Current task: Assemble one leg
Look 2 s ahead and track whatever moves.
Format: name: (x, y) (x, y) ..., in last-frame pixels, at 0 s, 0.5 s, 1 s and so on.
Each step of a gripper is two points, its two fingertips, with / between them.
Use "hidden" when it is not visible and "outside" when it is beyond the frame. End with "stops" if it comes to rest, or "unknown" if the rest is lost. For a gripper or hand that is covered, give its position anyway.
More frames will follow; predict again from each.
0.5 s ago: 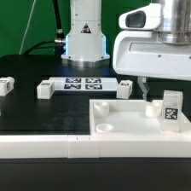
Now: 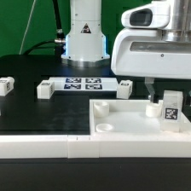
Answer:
white table leg with tags: (172, 111) (169, 111) (167, 111) (169, 111) (169, 112)
gripper: (156, 102)/(187, 104) (161, 102)/(179, 104) (160, 101)/(174, 105) (165, 100)/(170, 105) (166, 100)/(166, 105)

